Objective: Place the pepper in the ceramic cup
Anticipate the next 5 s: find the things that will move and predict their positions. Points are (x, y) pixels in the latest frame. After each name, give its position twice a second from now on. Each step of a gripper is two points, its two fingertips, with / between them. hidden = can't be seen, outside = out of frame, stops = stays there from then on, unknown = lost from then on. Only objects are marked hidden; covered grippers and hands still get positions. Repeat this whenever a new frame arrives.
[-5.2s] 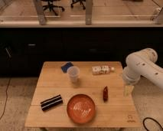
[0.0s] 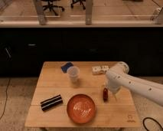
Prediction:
robot's right gripper: (117, 99)/(103, 86) (117, 100)/(103, 88) (118, 101)/(103, 91) (118, 102)/(102, 93) (117, 103)/(101, 94) (116, 103)/(100, 95) stops

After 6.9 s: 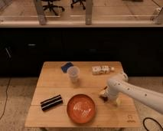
robot's right gripper: (116, 105)/(100, 96) (116, 105)/(100, 96) (118, 103)/(102, 94) (117, 102)/(101, 93) (114, 100)/(98, 92) (112, 99)/(96, 92) (106, 98)/(99, 95) (103, 96)/(102, 96) (103, 96)/(102, 96) (102, 96)/(101, 96) (101, 95)/(100, 94)

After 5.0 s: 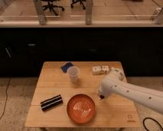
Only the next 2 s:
red pepper: (103, 92) (101, 90) (99, 88) (96, 87) (94, 86)
robot's right gripper: (101, 95)/(100, 94) (98, 93)/(97, 93) (96, 91)/(95, 91) (94, 91)/(93, 90) (91, 90)/(90, 90)

